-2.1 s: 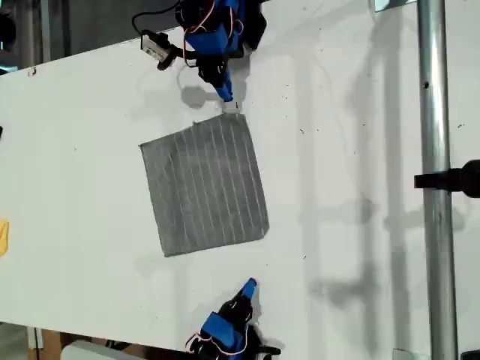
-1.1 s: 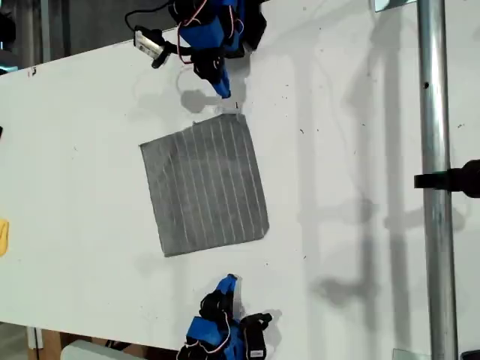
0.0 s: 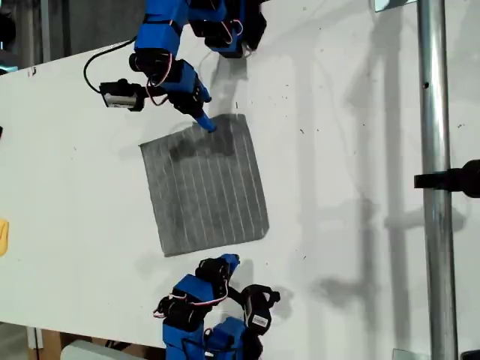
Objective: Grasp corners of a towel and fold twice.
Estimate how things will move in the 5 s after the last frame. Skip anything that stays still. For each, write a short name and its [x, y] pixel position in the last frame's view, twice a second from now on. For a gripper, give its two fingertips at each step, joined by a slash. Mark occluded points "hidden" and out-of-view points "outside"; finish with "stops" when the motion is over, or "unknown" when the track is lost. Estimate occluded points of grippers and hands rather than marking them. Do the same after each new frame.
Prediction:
gray striped towel: [205, 185] [205, 184] [205, 183] [205, 182] [205, 182] [205, 182] [205, 182] [205, 184] [209, 185] [196, 186] [191, 187]
robot's left gripper: [235, 252]/[235, 253] [235, 252]/[235, 253] [235, 255]/[235, 257] [234, 259]/[234, 263] [238, 234]/[230, 249] [255, 217]/[246, 232] [260, 219]/[257, 226] [255, 220]/[255, 221] [245, 232]/[244, 232] [200, 233]/[200, 234] [173, 238]/[173, 238]
robot's right gripper: [207, 99]/[210, 121] [225, 107]/[228, 127] [232, 114]/[234, 130] [231, 120]/[231, 121] [231, 121]/[231, 121] [231, 121]/[231, 121] [232, 121]/[232, 121] [235, 120]/[235, 120] [232, 127]/[232, 127] [181, 131]/[181, 131] [149, 139]/[149, 139]

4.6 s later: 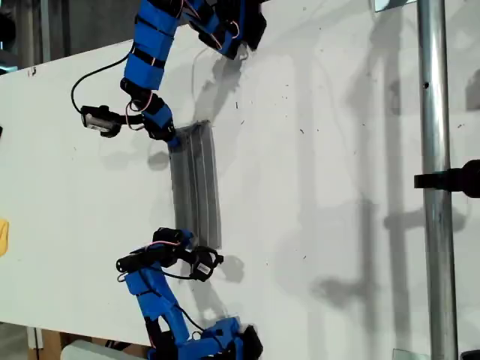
gray striped towel: [193, 186] [190, 187] [186, 187] [186, 187] [185, 187] [186, 187] [188, 187] [188, 187] [190, 183] [196, 168] [203, 152]
robot's left gripper: [191, 235]/[191, 236] [174, 238]/[174, 238] [196, 235]/[195, 237] [200, 239]/[200, 241] [191, 247]/[188, 259] [192, 272]/[190, 287] [225, 281]/[225, 281] [236, 275]/[236, 275] stops
robot's right gripper: [173, 135]/[173, 135] [151, 137]/[151, 137] [180, 131]/[180, 131] [188, 129]/[189, 133] [181, 117]/[183, 136] [177, 83]/[173, 105] [220, 81]/[212, 104] [203, 88]/[195, 113] [191, 116]/[185, 141] [187, 139]/[187, 140] [188, 86]/[188, 88]

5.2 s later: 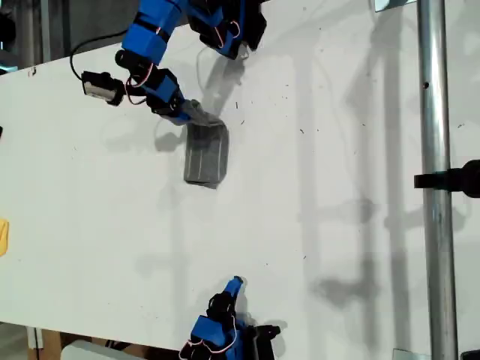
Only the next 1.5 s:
gray striped towel: [205, 146] [200, 157] stops
robot's right gripper: [185, 109]/[185, 110] [181, 164]/[179, 184] [190, 107]/[189, 109] [232, 93]/[231, 96]

